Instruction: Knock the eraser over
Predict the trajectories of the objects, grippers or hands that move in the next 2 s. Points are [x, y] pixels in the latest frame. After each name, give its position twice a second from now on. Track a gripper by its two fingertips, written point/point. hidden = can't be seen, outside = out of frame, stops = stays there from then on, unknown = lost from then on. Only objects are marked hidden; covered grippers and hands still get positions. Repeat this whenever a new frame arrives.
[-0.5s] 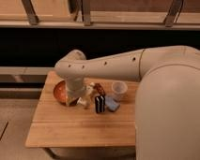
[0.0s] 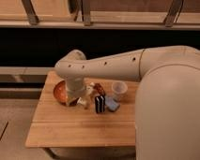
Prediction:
robot's right gripper: [71, 106]/[90, 104] [71, 106]/[90, 104] [71, 106]/[91, 104] [76, 112]/[95, 112] [82, 115]/[100, 116]

